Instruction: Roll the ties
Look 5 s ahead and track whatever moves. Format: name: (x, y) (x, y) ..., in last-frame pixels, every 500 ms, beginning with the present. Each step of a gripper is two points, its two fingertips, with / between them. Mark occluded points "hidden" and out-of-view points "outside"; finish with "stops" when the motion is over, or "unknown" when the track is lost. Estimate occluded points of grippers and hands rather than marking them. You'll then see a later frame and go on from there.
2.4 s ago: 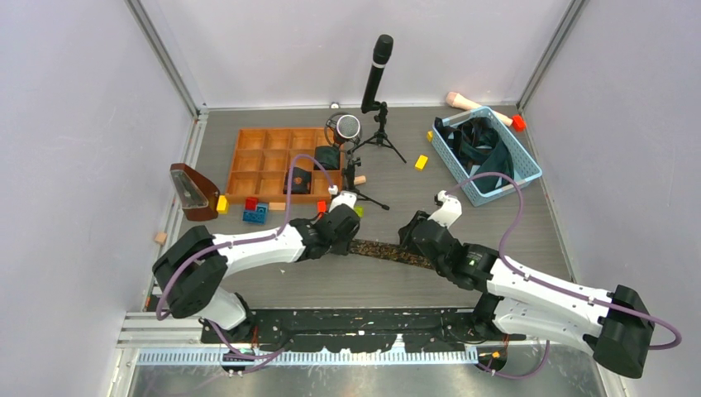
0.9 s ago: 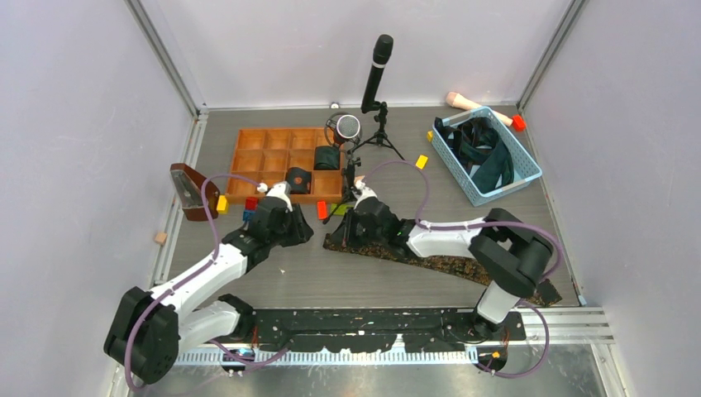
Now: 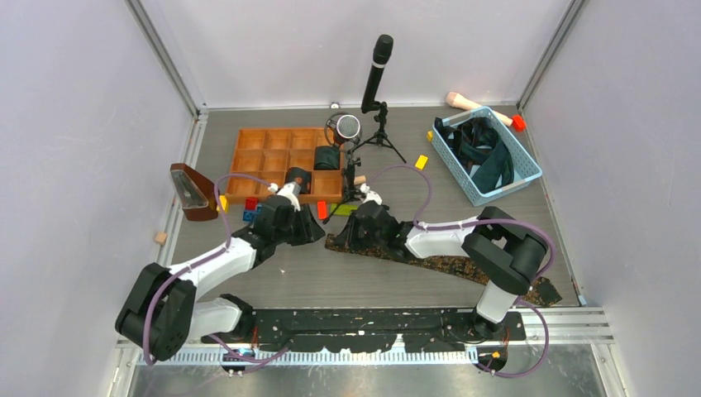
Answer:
robot's left gripper: (314, 234)/(323, 232) (321, 241)/(332, 239) (324, 242)/(336, 240) (329, 243)/(337, 242) (329, 243)/(337, 242) (329, 244)/(337, 242) (331, 244)/(337, 243) (326, 238)/(331, 238) (311, 235)/(316, 236) (310, 231)/(316, 233) (315, 229)/(320, 232)
robot's right gripper: (337, 241)/(338, 241) (340, 241)/(341, 241) (341, 241)/(341, 241) (341, 241)/(341, 241) (346, 235)/(347, 236) (347, 246)/(348, 246) (344, 246)/(345, 247) (353, 238)/(355, 238) (367, 233)/(369, 233) (377, 234)/(379, 234) (382, 233)/(384, 233)

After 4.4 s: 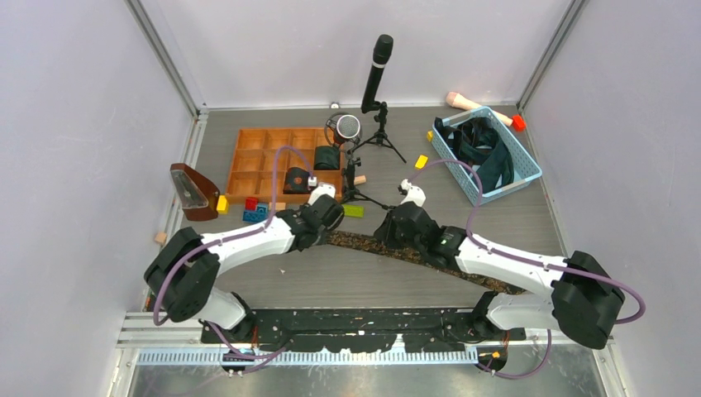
brown patterned tie: (439, 262) (442, 263) (446, 264) (448, 265) (448, 265) (448, 265) (447, 265) (445, 264) (425, 258) stops
robot's left gripper: (311, 232)/(316, 233) (314, 229)/(319, 232) (314, 229)/(327, 236) (320, 228)/(335, 238) (330, 233)/(340, 239) (336, 234)/(340, 237) (331, 230)/(336, 233) (334, 230)/(339, 232) (325, 205)/(331, 207) (297, 221)/(303, 221) (298, 226)/(302, 225)
robot's right gripper: (376, 234)/(378, 234) (381, 232)/(383, 233) (383, 235)/(386, 235) (386, 236)/(389, 236) (389, 236)/(391, 236) (389, 236)/(392, 237) (389, 236)/(392, 237) (389, 237)/(392, 237) (375, 232)/(377, 232) (329, 226)/(329, 226) (323, 236)/(324, 236)

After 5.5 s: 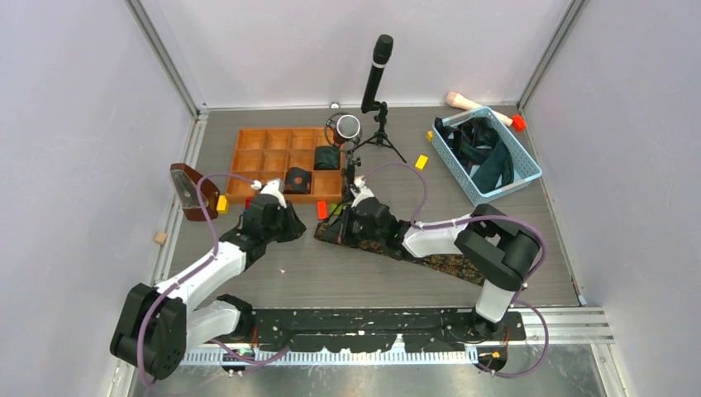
robot's left gripper: (298, 227)/(304, 226) (300, 229)/(305, 228) (300, 231)/(308, 229) (305, 229)/(321, 227) (313, 230)/(328, 227) (318, 229)/(327, 227) (318, 229)/(327, 226) (319, 230)/(331, 228) (326, 232)/(335, 230) (327, 233)/(332, 231) (321, 231)/(328, 232)
robot's right gripper: (323, 235)/(324, 235) (322, 224)/(322, 224) (325, 226)/(325, 226) (330, 230)/(330, 230) (331, 230)/(331, 230) (332, 230)/(332, 230) (333, 230)/(333, 230) (337, 235)/(337, 235) (338, 235)/(338, 235) (340, 235)/(341, 236) (356, 230)/(358, 230)

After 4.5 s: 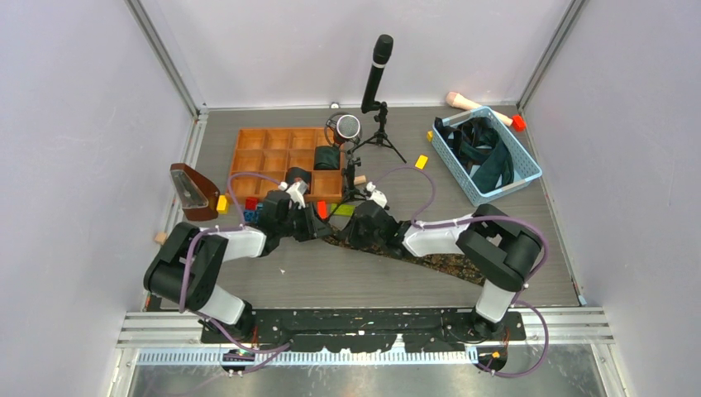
robot's left gripper: (327, 233)/(332, 231) (321, 231)/(328, 232) (311, 228)/(318, 230) (317, 226)/(323, 229) (322, 228)/(333, 236) (329, 229)/(341, 238) (331, 233)/(346, 242) (331, 230)/(348, 237) (303, 212)/(323, 212) (290, 224)/(306, 219) (294, 223)/(309, 218)
robot's right gripper: (340, 235)/(341, 236) (356, 230)/(359, 230) (367, 225)/(370, 225) (378, 222)/(383, 223) (394, 225)/(400, 226) (404, 232)/(410, 233) (405, 232)/(411, 234) (404, 233)/(410, 235) (397, 236)/(404, 238) (374, 232)/(379, 233) (365, 230)/(370, 230)

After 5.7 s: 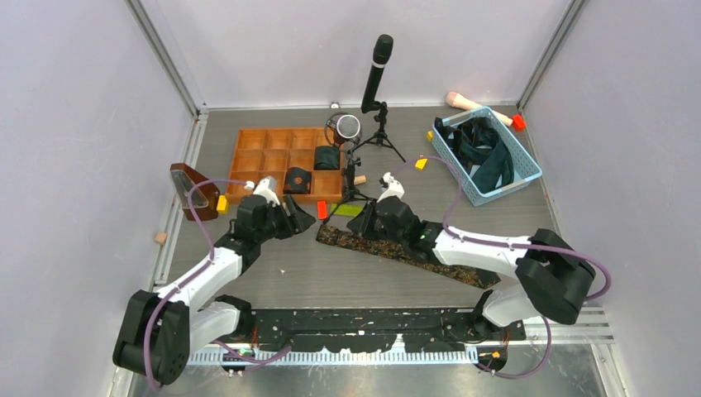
robot's left gripper: (299, 223)/(314, 218) (303, 227)/(316, 222) (305, 228)/(318, 224) (307, 231)/(320, 226) (312, 232)/(324, 228) (319, 234)/(332, 231) (326, 234)/(334, 231) (331, 232)/(337, 231) (318, 227)/(327, 228) stops
robot's right gripper: (348, 225)/(351, 226) (329, 230)/(329, 230) (327, 233)/(327, 234) (331, 235)/(331, 235) (335, 236)/(335, 236) (336, 236)/(337, 236) (339, 236)/(340, 236) (341, 233)/(342, 233) (367, 228)/(368, 228) (383, 230)/(384, 231) (386, 232)/(387, 232)

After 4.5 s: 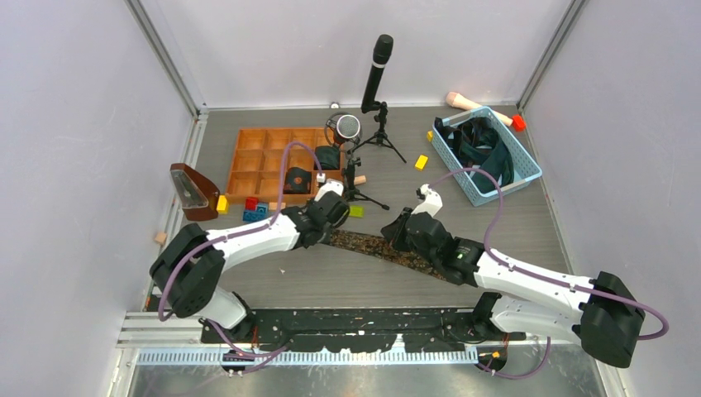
robot's left gripper: (315, 227)/(322, 229) (316, 226)/(323, 229) (324, 228)/(336, 235) (332, 231)/(343, 237) (332, 228)/(347, 235) (300, 220)/(317, 220) (303, 224)/(317, 222) (308, 225)/(323, 223) (315, 230)/(332, 229) (320, 235)/(335, 234) (326, 234)/(334, 234)
robot's right gripper: (383, 230)/(384, 231) (386, 232)/(387, 232) (386, 232)/(388, 233) (387, 234)/(389, 234) (385, 236)/(388, 236) (347, 235)/(347, 235) (333, 234)/(334, 234) (335, 237)/(335, 237) (338, 238)/(338, 238) stops

